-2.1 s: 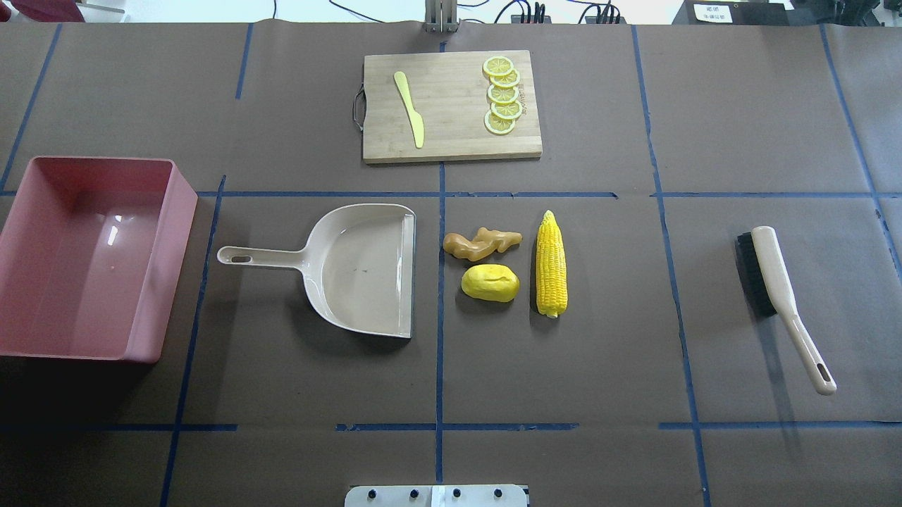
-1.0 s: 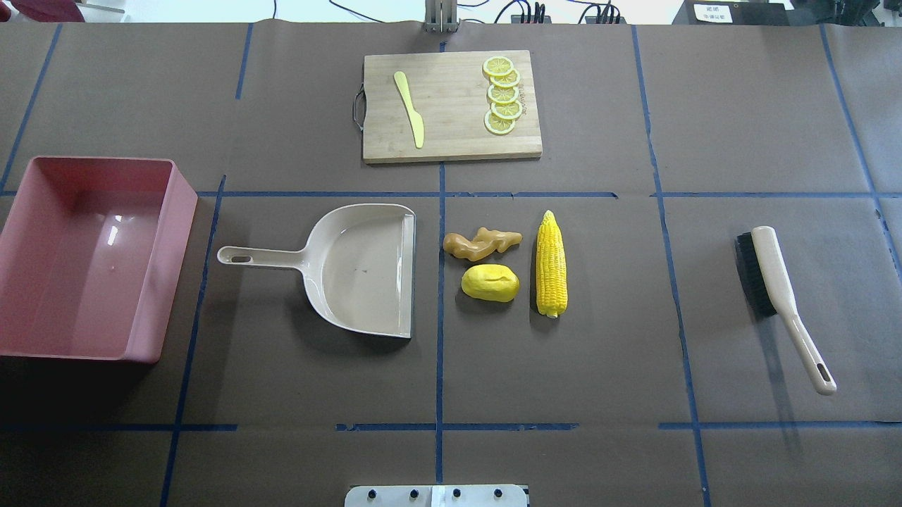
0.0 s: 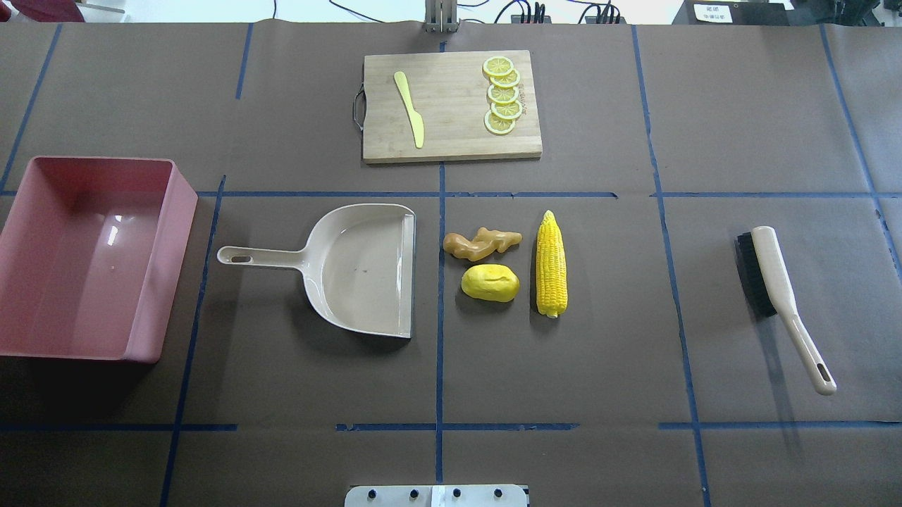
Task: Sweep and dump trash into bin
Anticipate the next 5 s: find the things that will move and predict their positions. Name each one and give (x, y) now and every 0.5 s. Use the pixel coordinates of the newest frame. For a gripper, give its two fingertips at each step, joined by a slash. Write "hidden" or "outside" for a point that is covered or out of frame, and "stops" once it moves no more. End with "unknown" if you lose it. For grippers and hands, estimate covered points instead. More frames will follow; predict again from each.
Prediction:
beige hand brush with black bristles: (778, 297) (778, 297) (778, 297) (778, 297) (778, 297) (778, 297) (779, 297) (787, 297) (788, 293) (790, 285) (787, 280)
robot's left gripper: outside outside outside outside outside outside outside outside outside/(36, 167) (47, 138)/(83, 179) (150, 176)/(177, 225)
robot's right gripper: outside outside (883, 234)/outside (806, 278)/(861, 286) (772, 315)/(827, 321) (764, 333)/(818, 337) (768, 339)/(811, 343) (779, 343)/(794, 344) (781, 338)/(797, 340) (783, 331)/(799, 332) (778, 328)/(795, 330)

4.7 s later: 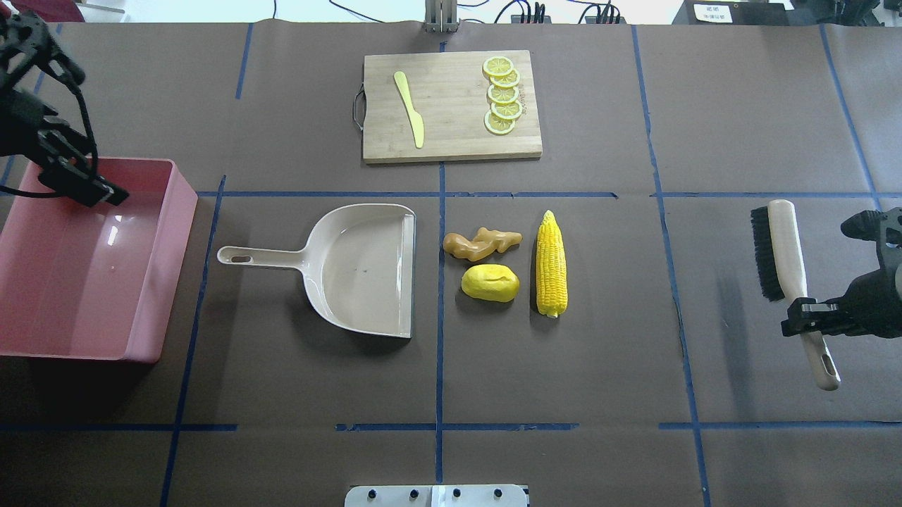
beige hand brush with black bristles: (791, 282) (783, 278) (772, 275) (757, 273) (750, 269) (737, 258) (723, 258) (721, 257) (720, 256) (720, 256) (707, 267)
robot's left gripper: (99, 157)/(128, 202) (176, 192)/(200, 245) (215, 218)/(223, 275) (252, 237)/(255, 291) (266, 233)/(266, 286) (272, 229)/(270, 280) (272, 230)/(269, 280) (274, 241)/(270, 291) (269, 243)/(267, 283) (264, 249)/(263, 267) (262, 252)/(261, 269)
robot's right gripper: (781, 329)/(797, 331) (776, 327)/(792, 328) (762, 324)/(778, 326) (750, 321)/(766, 322) (745, 318)/(761, 320) (728, 307)/(745, 309) (712, 306)/(730, 309) (711, 307)/(728, 309) (710, 306)/(727, 308) (710, 306)/(727, 308) (698, 315)/(715, 317)

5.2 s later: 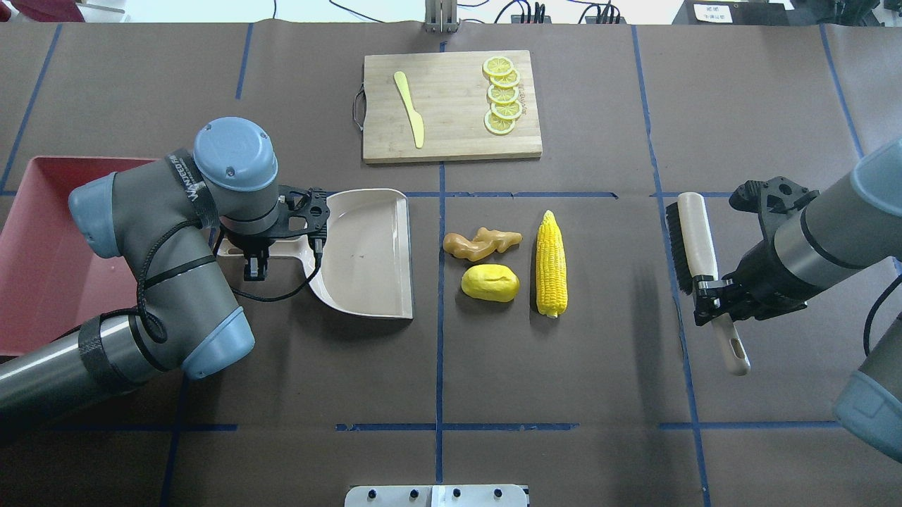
beige dustpan: (347, 252) (354, 256) (361, 260) (364, 262) (365, 262) (366, 262) (369, 262) stops
beige hand brush with black bristles: (702, 272) (675, 274) (648, 276) (616, 271) (588, 270) (561, 277) (524, 275) (486, 274) (458, 272) (431, 272) (415, 275)
yellow corn cob: (551, 266) (551, 266) (551, 266) (551, 266) (550, 266) (533, 266) (499, 267) (465, 269) (437, 270) (413, 270) (399, 270)
brown ginger root: (481, 244) (481, 244) (481, 244) (481, 244) (481, 244) (479, 245) (458, 243) (435, 239) (412, 238) (378, 247) (370, 248)
yellow lemon-like potato: (490, 283) (490, 283) (490, 283) (490, 283) (490, 283) (489, 283) (461, 286) (428, 294) (402, 303) (383, 301) (377, 299)
robot's left gripper: (263, 252)/(262, 270) (271, 250)/(271, 268) (278, 255)/(277, 273) (281, 259)/(280, 277) (281, 259)/(280, 277) (281, 260)/(281, 278) (283, 262)/(283, 280) (286, 263)/(286, 281) stops
robot's right gripper: (695, 319)/(712, 321) (678, 323)/(695, 324) (644, 321)/(661, 321) (610, 312)/(627, 312) (586, 309)/(602, 308) (559, 321)/(575, 320) (523, 319)/(539, 318) (479, 315)/(495, 314) (457, 312)/(473, 311) (428, 311)/(444, 311) (414, 315)/(431, 314)

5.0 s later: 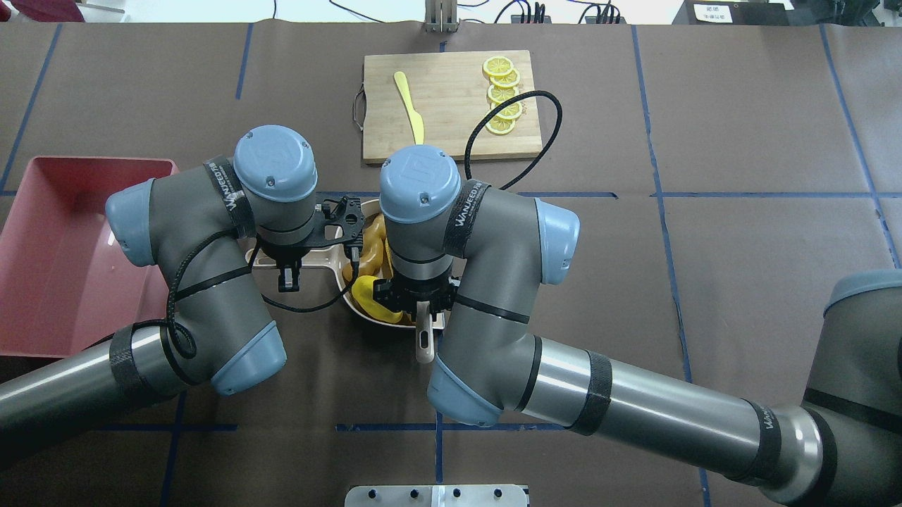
beige dustpan: (375, 262) (375, 262) (379, 263) (383, 268) (389, 277) (393, 283) (398, 286) (400, 287) (394, 262) (389, 237) (367, 213)
beige hand brush with black bristles: (414, 275) (420, 250) (426, 235) (436, 215) (467, 203) (500, 199) (524, 205) (529, 207) (558, 209) (587, 212) (614, 213)
yellow corn cob: (399, 270) (406, 273) (410, 275) (415, 281) (424, 289) (430, 294) (434, 297) (437, 298) (434, 273) (431, 247) (412, 221)
brown ginger root: (369, 248) (370, 249) (372, 250) (374, 255) (381, 265) (385, 270) (389, 272) (392, 274) (385, 252) (378, 230) (352, 207)
yellow lemon-like potato: (376, 299) (379, 299) (382, 300) (382, 305) (390, 315) (396, 320) (401, 321) (403, 322) (400, 299) (396, 276) (375, 254)
robot's left gripper: (292, 261)/(292, 279) (293, 262)/(293, 280) (299, 261)/(299, 279) (299, 271)/(299, 289) (308, 283)/(308, 301) (314, 287)/(314, 305) (321, 287)/(321, 305) (323, 288)/(322, 305) (318, 275)/(318, 292) (310, 252)/(310, 269) (276, 241)/(280, 259)
robot's right gripper: (414, 315)/(430, 314) (416, 297)/(432, 298) (421, 289)/(438, 290) (427, 268)/(444, 269) (458, 255)/(475, 257) (488, 249)/(505, 251) (512, 254)/(529, 256) (516, 255)/(533, 257) (528, 257)/(545, 259) (571, 263)/(589, 265) (604, 262)/(622, 264)

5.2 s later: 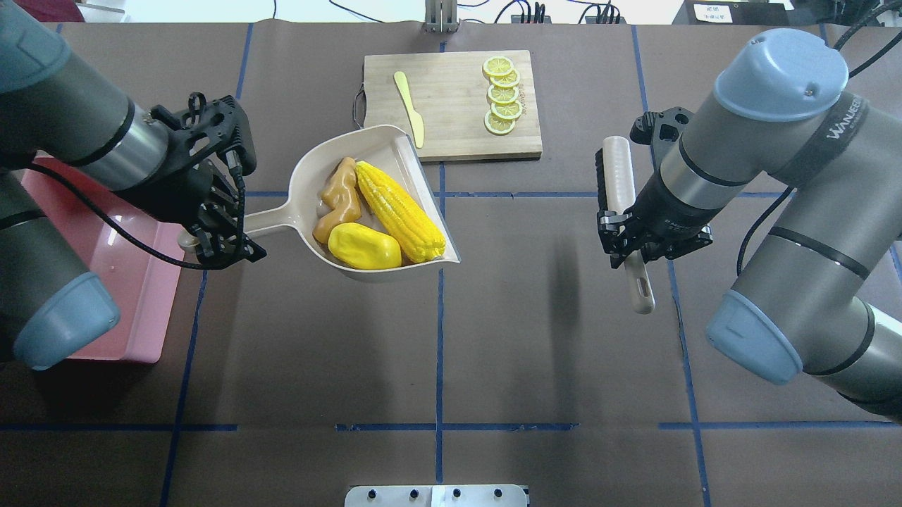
beige dustpan: (355, 206) (280, 189) (217, 183) (141, 184) (53, 175) (15, 173) (0, 177) (0, 179) (0, 184) (0, 197) (0, 199)
beige hand brush with black bristles: (622, 213) (671, 220) (753, 250) (799, 265) (824, 263) stops
yellow corn cob: (400, 213) (329, 196) (267, 194) (194, 197) (106, 189) (48, 188) (12, 192) (6, 196) (37, 204) (101, 216) (124, 198)
brown ginger root: (338, 200) (264, 181) (206, 172) (136, 170) (51, 157) hidden hidden hidden hidden (46, 217) (143, 243)
yellow lemon-like potato: (364, 248) (287, 235) (221, 233) (143, 234) (50, 223) hidden hidden hidden hidden (13, 264) (125, 287)
robot's left gripper: (255, 237)/(259, 256) (171, 221)/(174, 242) (113, 206)/(114, 229) (30, 202)/(29, 225) outside outside outside outside outside outside outside
robot's right gripper: (613, 263)/(631, 264) (664, 271)/(682, 271) (754, 299)/(772, 298) (805, 320)/(822, 318) (827, 313)/(845, 311) stops

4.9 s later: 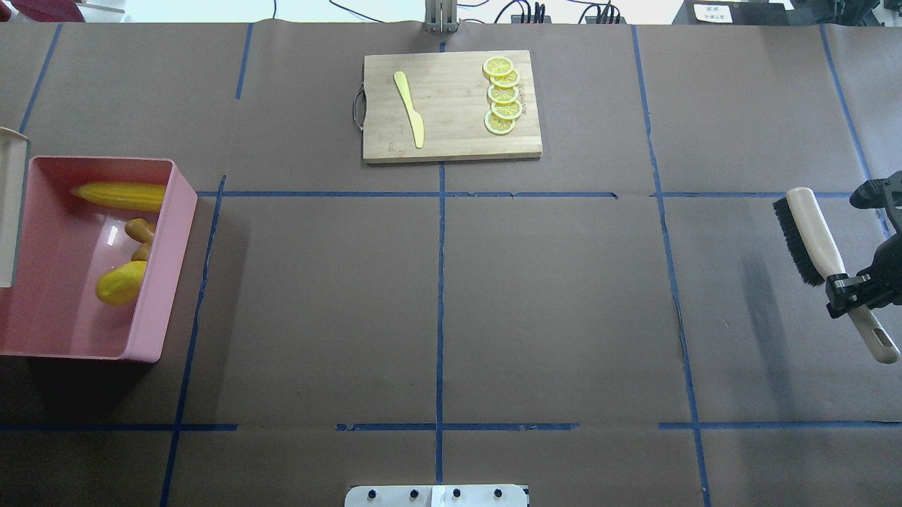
beige dustpan: (0, 199) (0, 197) (5, 190) (61, 177) (138, 205) (183, 233) (221, 259) (258, 285) (285, 282) (308, 269) (331, 256)
beige hand brush with black bristles: (827, 263) (830, 265) (827, 265) (811, 265) (807, 274) (796, 282) (784, 290) (771, 298) stops
robot's left gripper: outside outside outside outside (36, 226)/(35, 248) (92, 255)/(92, 277) (134, 274)/(133, 295) (163, 291)/(162, 313) (225, 311)/(222, 331) (263, 278)/(261, 297) (264, 252)/(262, 270)
robot's right gripper: (828, 313)/(846, 311) (832, 315)/(849, 313) (826, 314)/(843, 313) (805, 311)/(821, 312) (801, 318)/(817, 320) (791, 330)/(807, 331) (783, 334)/(812, 336) (772, 329)/(828, 332) (776, 308)/(831, 313) (784, 287)/(840, 294) (784, 282)/(840, 289)

